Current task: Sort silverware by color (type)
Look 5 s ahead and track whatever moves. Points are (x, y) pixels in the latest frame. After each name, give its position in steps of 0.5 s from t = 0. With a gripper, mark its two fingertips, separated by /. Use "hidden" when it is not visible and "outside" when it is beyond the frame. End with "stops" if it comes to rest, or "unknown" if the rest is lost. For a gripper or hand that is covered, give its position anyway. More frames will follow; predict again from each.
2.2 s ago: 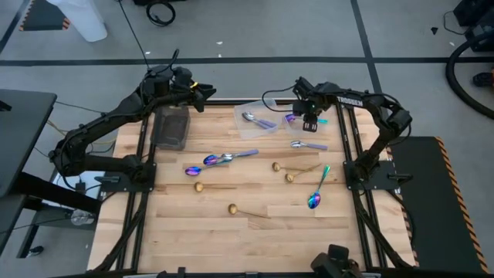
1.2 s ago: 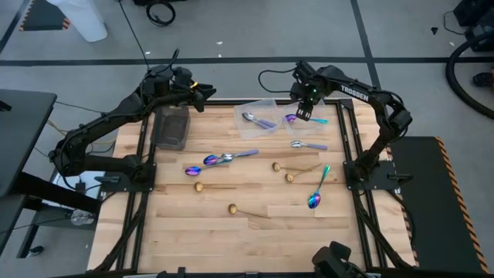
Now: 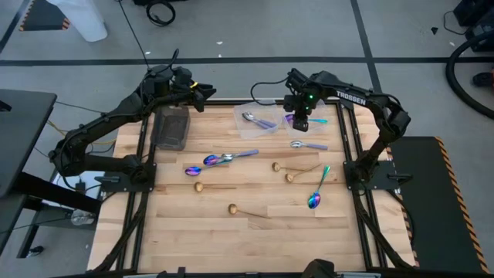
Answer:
silver spoon with lavender handle: (308, 145) (308, 145) (308, 145) (308, 145) (308, 145) (308, 147) (308, 147) (287, 142) (266, 121) (260, 119) (259, 124)
robot's left gripper: (212, 86)/(216, 90) (207, 86)/(211, 90) (207, 84)/(211, 89) (208, 84)/(212, 90) (209, 84)/(213, 87) (211, 87)/(215, 90) (206, 86)/(210, 89) (200, 80)/(204, 83) (200, 75)/(204, 77) (201, 77)/(206, 80) (202, 80)/(206, 82)
robot's right gripper: (293, 125)/(294, 120) (293, 130)/(293, 125) (299, 145)/(298, 140) (307, 151)/(307, 145) (312, 151)/(313, 144) (311, 151)/(312, 148) (310, 150)/(310, 148) (291, 146)/(291, 144) (267, 125)/(267, 122) (256, 117)/(256, 114) (261, 122)/(261, 120)

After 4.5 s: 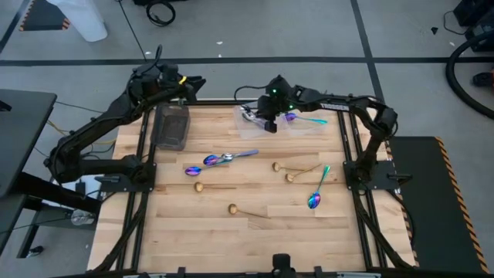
silver spoon with lavender handle: (260, 119) (259, 124) (258, 129) stops
robot's left gripper: (201, 77)/(206, 80) (202, 80)/(206, 82) (202, 86)/(206, 87) (202, 86)/(206, 88) (202, 87)/(206, 88) (206, 123)/(210, 125) (203, 161)/(206, 166) (202, 170)/(204, 175) (201, 168)/(204, 173) stops
robot's right gripper: (256, 117)/(256, 114) (261, 122)/(261, 120) (262, 122)/(263, 116) (259, 117)/(260, 110) (258, 124)/(259, 118) (266, 127)/(266, 120) (268, 126)/(269, 119) (273, 127)/(273, 121) stops

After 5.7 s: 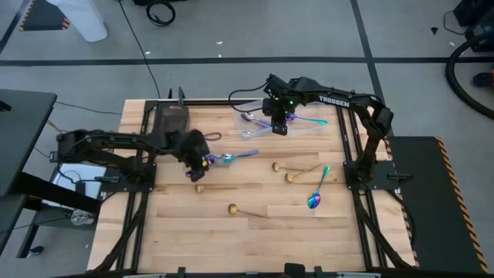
iridescent rainbow spoon: (206, 166) (194, 137) (179, 123) (171, 120) (172, 116) (174, 119) (172, 126) (179, 133) (188, 135) (192, 133) (192, 132)
dark translucent plastic container: (171, 127) (171, 127) (171, 127) (171, 127) (171, 127) (171, 127) (171, 127) (178, 130) (186, 131) (193, 130) (194, 128)
robot's left gripper: (208, 169)/(208, 169) (193, 134)/(193, 134) (176, 124)/(177, 124) (169, 119)/(170, 120) (172, 120)/(173, 120) (176, 116)/(177, 116) (169, 130)/(169, 130) (177, 143)/(178, 143) (191, 139)/(192, 139) (194, 129)/(195, 130) (179, 128)/(186, 133)

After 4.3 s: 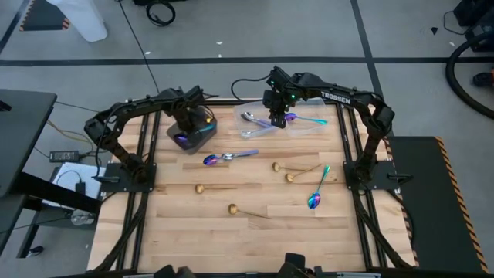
robot's left gripper: (193, 134)/(193, 134) (189, 126)/(192, 130) (173, 133)/(182, 134) (190, 130)/(197, 132) (191, 101)/(197, 106) (180, 115)/(185, 117) (178, 123)/(179, 124) (174, 123)/(178, 124) (189, 105)/(195, 108) (217, 129)/(221, 135) (223, 146)/(227, 152)
robot's right gripper: (269, 119)/(270, 113) (269, 119)/(270, 113) (269, 119)/(270, 113) (268, 118)/(269, 112) (268, 119)/(269, 113) (266, 117)/(267, 111) (264, 116)/(265, 110) (263, 116)/(264, 110) (263, 118)/(263, 111) (271, 134)/(271, 128) (284, 151)/(285, 145)

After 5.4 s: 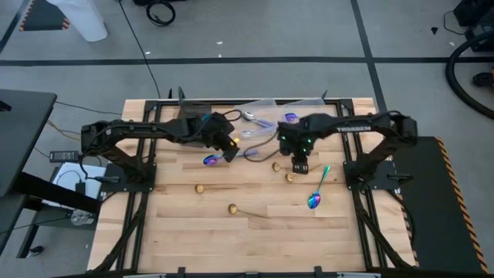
robot's left gripper: (236, 144)/(240, 149) (240, 174)/(243, 179) (243, 184)/(246, 188) (250, 175)/(253, 179) (216, 135)/(222, 139) (197, 119)/(202, 122) (195, 124)/(199, 128) (192, 125)/(196, 129) (191, 125)/(195, 128) (191, 128)/(195, 132) (194, 131)/(195, 131)
robot's right gripper: (295, 166)/(296, 160) (298, 174)/(299, 167) (294, 160)/(294, 153) (294, 140)/(295, 132) (293, 140)/(294, 133) (288, 139)/(290, 132) (284, 139)/(286, 132) stops

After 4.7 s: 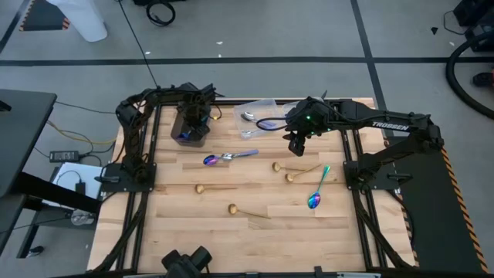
dark translucent plastic container: (191, 124) (190, 126) (190, 124) (192, 126) (194, 127) (195, 127) (198, 128) stops
robot's left gripper: (193, 129)/(195, 131) (193, 130)/(194, 131) (194, 128)/(194, 129) (197, 133)/(198, 134) (196, 128)/(197, 128) (198, 129)/(199, 129) (201, 132)/(202, 132) (204, 131)/(205, 131) (205, 116)/(206, 116) (236, 102)/(236, 103) (245, 97)/(246, 98)
robot's right gripper: (283, 138)/(286, 131) (283, 138)/(286, 131) (283, 137)/(285, 131) (273, 135)/(275, 129) (239, 136)/(240, 129) (211, 134)/(212, 127) (206, 139)/(205, 132) (209, 141)/(209, 133) (228, 124)/(228, 116) (249, 101)/(251, 95) (249, 91)/(251, 86)

